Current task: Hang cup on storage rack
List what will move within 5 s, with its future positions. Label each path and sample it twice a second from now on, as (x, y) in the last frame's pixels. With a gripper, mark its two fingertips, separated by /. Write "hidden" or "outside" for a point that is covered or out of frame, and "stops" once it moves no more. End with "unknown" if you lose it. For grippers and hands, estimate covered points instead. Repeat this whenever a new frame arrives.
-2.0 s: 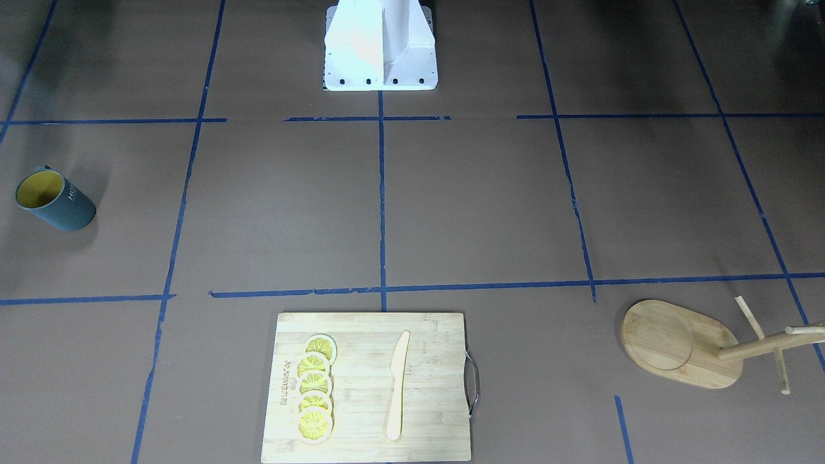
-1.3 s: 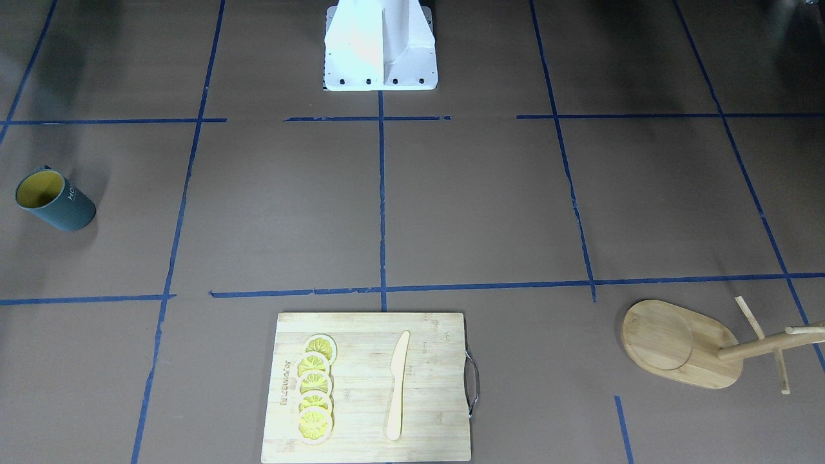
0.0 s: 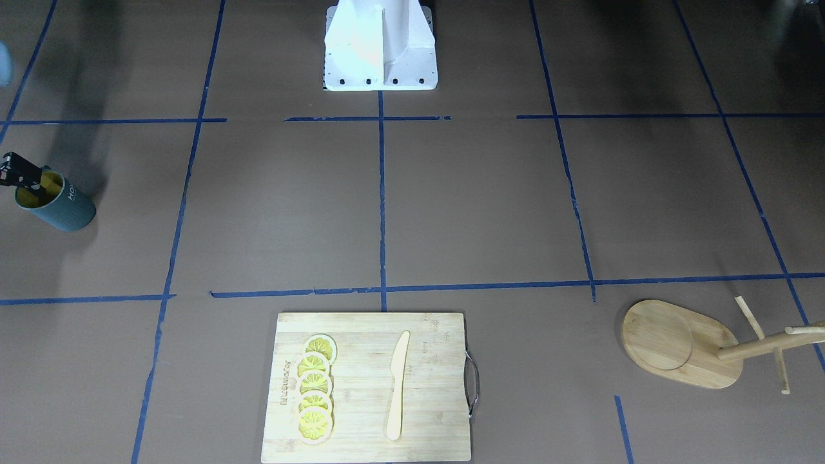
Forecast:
blue mug with yellow interior: (55, 200) (60, 198) (65, 197) (134, 201) (222, 202) (300, 202) (341, 199) (383, 196) stops
robot's right gripper: (31, 190)/outside (43, 193)/(5, 200) (37, 199)/(35, 200) (71, 213)/(69, 212) (178, 216)/(176, 215) (297, 189)/(295, 188) (368, 180)/(367, 179) (372, 183)/(363, 175) (367, 190)/(329, 168) (285, 208)/(235, 194) (105, 230)/(43, 231)

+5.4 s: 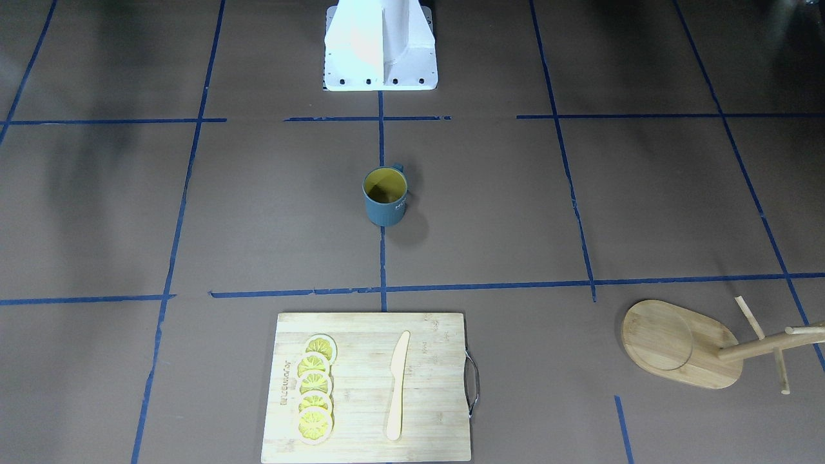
robot's left gripper: outside (815, 188)/(761, 163) (663, 201)/(621, 168) (501, 184)/(465, 153) (434, 159)/(402, 133) (415, 171)/(383, 149) (414, 180)/(381, 159) (415, 190)/(381, 169) (412, 194)/(380, 175) (397, 190)/(389, 185) (388, 180)/(380, 174)

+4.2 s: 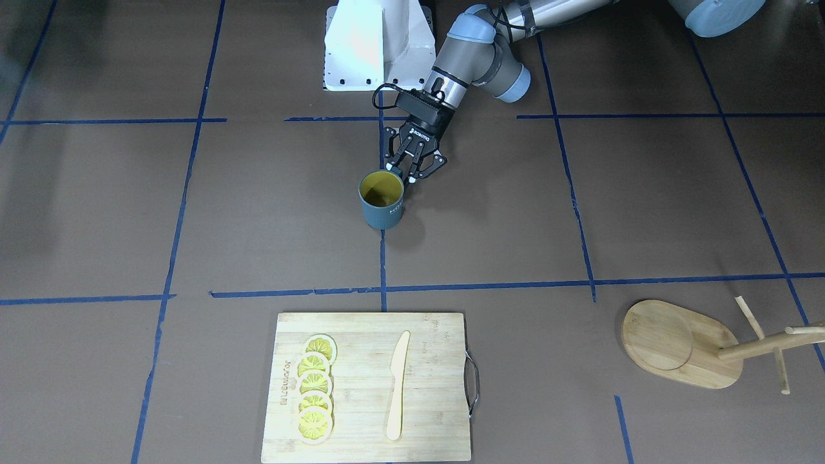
blue mug with yellow interior: (382, 198) (387, 200) (392, 201) (416, 216) (463, 249) (527, 271) (598, 297) (669, 323) (740, 348) (760, 336) (769, 318)
robot's left gripper: (405, 193)/(384, 181) (393, 186)/(385, 181) (392, 180)/(383, 174) (409, 197)/(402, 192) (456, 225)/(456, 222) (512, 242)/(519, 240) (597, 273)/(611, 272) (679, 310)/(697, 312) (721, 321)/(739, 323) (744, 301)/(762, 303) (749, 285)/(767, 286)

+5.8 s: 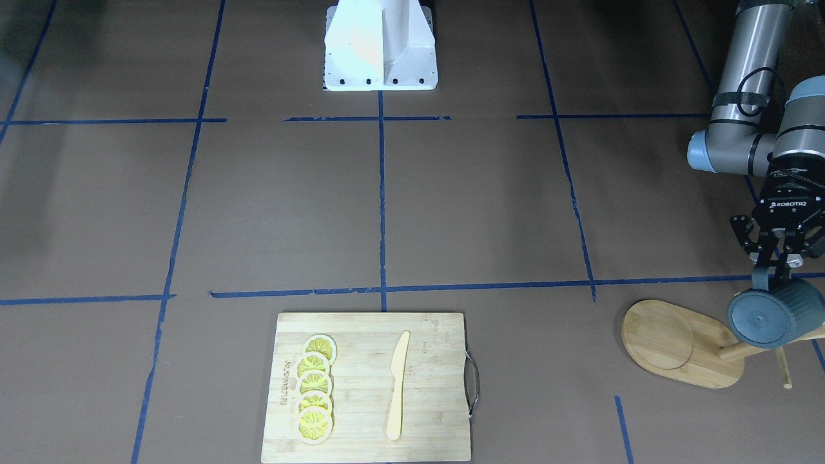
blue mug with yellow interior: (776, 312) (780, 317) (780, 331) (780, 338) stops
robot's left gripper: (758, 281)/(775, 282) (759, 287)/(775, 288) (754, 289)/(777, 291) (735, 278)/(804, 284) (742, 251)/(811, 248) (733, 198)/(764, 180) (751, 195)/(734, 172) (795, 228)/(746, 214) outside outside outside

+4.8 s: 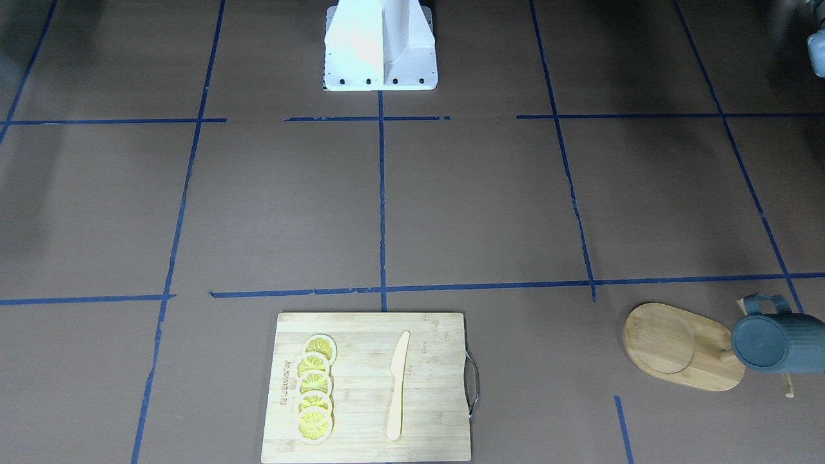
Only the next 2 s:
robot's left gripper: outside outside/(822, 148) outside stops

